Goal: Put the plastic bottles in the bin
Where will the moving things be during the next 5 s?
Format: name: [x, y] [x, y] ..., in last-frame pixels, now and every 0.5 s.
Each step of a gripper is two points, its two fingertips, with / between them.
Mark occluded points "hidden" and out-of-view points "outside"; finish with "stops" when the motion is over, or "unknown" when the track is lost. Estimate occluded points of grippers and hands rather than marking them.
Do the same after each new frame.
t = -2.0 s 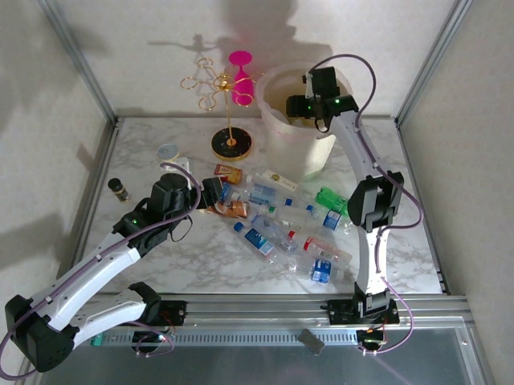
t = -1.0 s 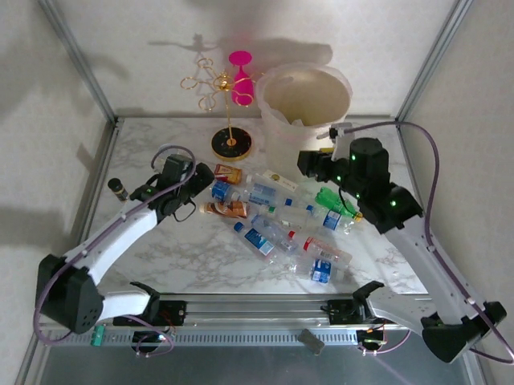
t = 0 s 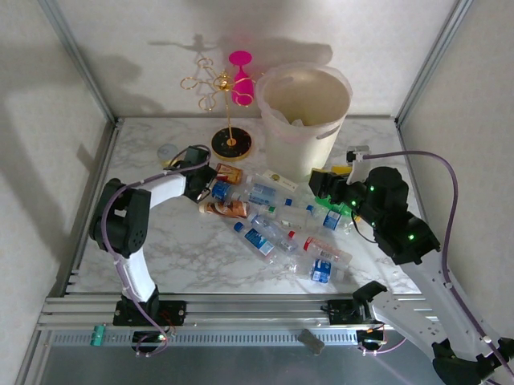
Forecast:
clear bottle with blue label and white cap: [214, 188] [212, 186] [205, 165] [220, 173] [241, 188] [261, 177] [283, 152] [305, 127] [316, 80] [307, 101] hidden
robot's left gripper: [199, 193]/[210, 176] [199, 189]/[207, 176] [190, 161]/[199, 148] [217, 146]/[229, 143] [247, 160]/[256, 164] [251, 162]/[260, 168] [232, 152]/[249, 162] [198, 153]/[226, 154] [205, 176]/[231, 178] [211, 177]/[235, 179] [211, 176]/[236, 178]
robot's right gripper: [312, 171]/[331, 168] [313, 171]/[332, 169] [307, 175]/[325, 172] [264, 192]/[281, 184] [248, 192]/[257, 183] [245, 195]/[249, 188] [248, 192]/[254, 186] [294, 134]/[306, 131] [309, 80]/[324, 80] [296, 102]/[310, 101] [292, 112]/[311, 111]

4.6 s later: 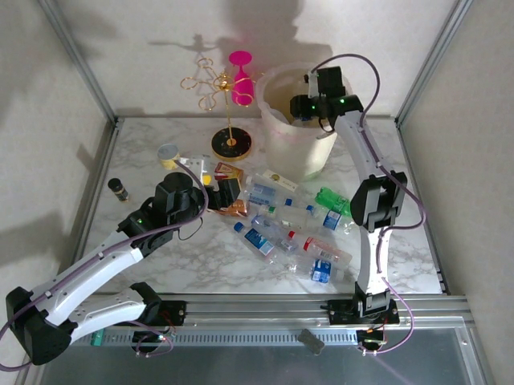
clear bottle with blue cap: [258, 243] [258, 243] [258, 243] [258, 243] [258, 243] [257, 243] [257, 244] [256, 244] [254, 240] [257, 211] [288, 140]
robot's left gripper: [211, 177]/[236, 179] [211, 176]/[236, 178] [206, 175]/[233, 175] [194, 183]/[221, 173] [187, 213]/[211, 199] [183, 190]/[207, 176] [177, 188]/[204, 176] [176, 187]/[203, 176] [179, 186]/[205, 175] [186, 172]/[209, 167] [202, 164]/[224, 162]
robot's right gripper: [295, 107]/[309, 106] [292, 112]/[311, 111] [305, 91]/[335, 92] [326, 120]/[348, 121] [293, 197]/[315, 193] [251, 246]/[268, 233] [247, 248]/[262, 236] [248, 247]/[258, 239] [246, 241]/[255, 234] [247, 220]/[257, 213] [282, 141]/[294, 138]

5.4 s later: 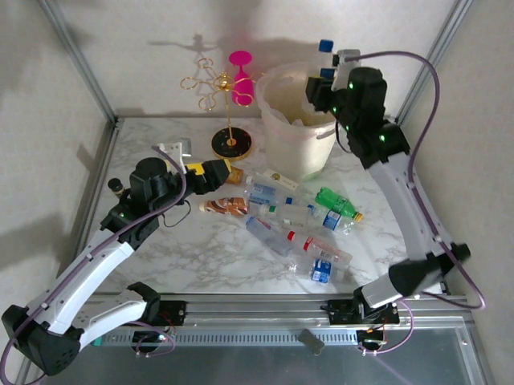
clear bottle with blue cap: [320, 76] [306, 84] [303, 100] hidden hidden hidden hidden hidden hidden hidden hidden
clear bottle with blue label and white cap: [313, 269] [313, 269] [313, 269] [313, 269] [313, 269] [313, 269] [313, 269] [313, 269] [313, 269] [314, 271] [303, 265]
robot's left gripper: [205, 164]/[227, 161] [206, 163]/[228, 161] [208, 162]/[230, 160] [209, 162]/[230, 160] [203, 167]/[225, 160] [188, 190]/[209, 173] [190, 205]/[210, 187] [188, 207]/[209, 189] [192, 210]/[213, 192] stops
robot's right gripper: [313, 80]/[325, 80] [299, 88]/[310, 87] [296, 107]/[307, 106] [291, 109]/[311, 108] [302, 83]/[325, 81] [271, 161]/[293, 153] [273, 245]/[294, 230] [279, 268]/[304, 249] [289, 276]/[312, 257] [295, 279]/[312, 261] [286, 271]/[300, 255]

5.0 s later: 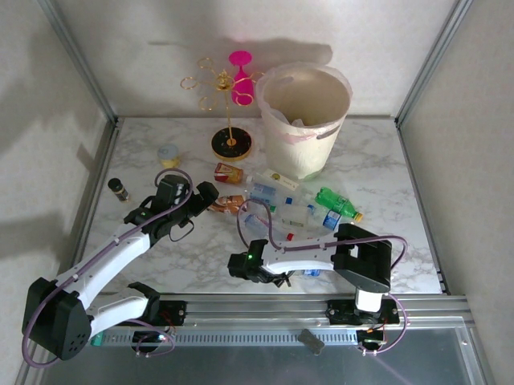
clear bottle with blue label and white cap: [303, 265] [274, 264] [266, 267] [264, 269] [261, 265] [260, 215] [311, 112] [315, 79] [304, 100] [298, 108] [297, 108]
robot's left gripper: [193, 209]/[213, 192] [188, 205]/[208, 187] [181, 201]/[201, 183] [179, 199]/[199, 180] [177, 196]/[198, 178] [187, 168]/[208, 157] [214, 164]/[240, 164] [211, 174]/[239, 174] [210, 171]/[238, 171] [207, 169]/[235, 168] [190, 168]/[215, 154]
robot's right gripper: [285, 271]/[300, 255] [254, 267]/[271, 252] [247, 271]/[263, 254] [249, 274]/[262, 255] [248, 268]/[258, 254] [239, 204]/[255, 193] [301, 91]/[320, 89] [307, 63]/[323, 65] [290, 94]/[307, 95] [286, 94]/[313, 94] [310, 64]/[339, 65]

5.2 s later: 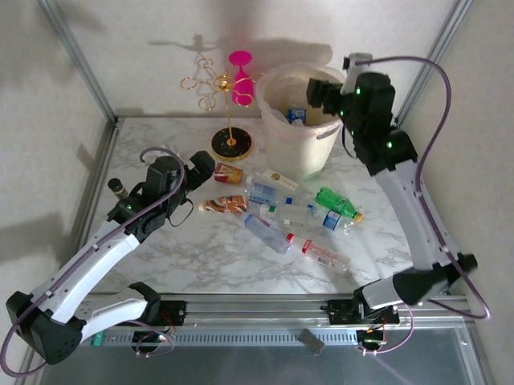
brown coffee bottle: [224, 205] [224, 205] [224, 205] [223, 205] [220, 202] [214, 190] [209, 179] [209, 171] [225, 178] [235, 182] [247, 168]
pale blue bottle with pink logo: [266, 233] [266, 233] [266, 233] [265, 239] [265, 247] stops
robot's left gripper: [184, 175]/[206, 158] [196, 211]/[209, 186] [206, 219]/[214, 197] [210, 215]/[215, 201] [205, 205]/[207, 195] [191, 176]/[195, 167] [182, 153]/[187, 145] [190, 150]/[196, 145] [212, 151]/[218, 150] [229, 155]/[233, 157] [228, 153]/[240, 158]
robot's right gripper: [315, 81]/[345, 83] [329, 155]/[352, 161] [345, 158]/[368, 166] [345, 158]/[369, 166] [342, 159]/[366, 166] [276, 215]/[294, 206] [252, 274]/[272, 252] [250, 259]/[271, 237] [237, 217]/[256, 194] [230, 201]/[239, 188] [235, 193]/[240, 185]

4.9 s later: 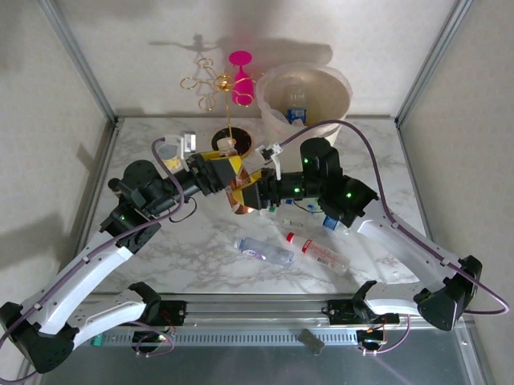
clear bottle with blue label and white cap: [297, 108] [297, 108] [297, 108] [296, 109] [295, 117] [295, 122] stops
brown coffee bottle: [236, 180] [290, 119] [313, 89] [307, 97] [307, 112] [312, 120] hidden hidden hidden hidden hidden
robot's left gripper: [229, 153]/[240, 158] [195, 143]/[217, 142] [204, 157]/[229, 156] [206, 162]/[230, 161] [205, 162]/[230, 161] [196, 162]/[222, 158] [193, 199]/[216, 188] [183, 209]/[203, 193] [185, 203]/[205, 187] [186, 201]/[206, 186] [184, 182]/[205, 170]
robot's right gripper: [234, 194]/[240, 186] [290, 118]/[301, 117] [306, 92]/[319, 93] [299, 110]/[312, 111] [292, 116]/[312, 117] [302, 92]/[328, 92] [280, 162]/[303, 155] [253, 240]/[272, 224] [252, 257]/[267, 240] [253, 255]/[264, 244] [249, 236]/[259, 226]

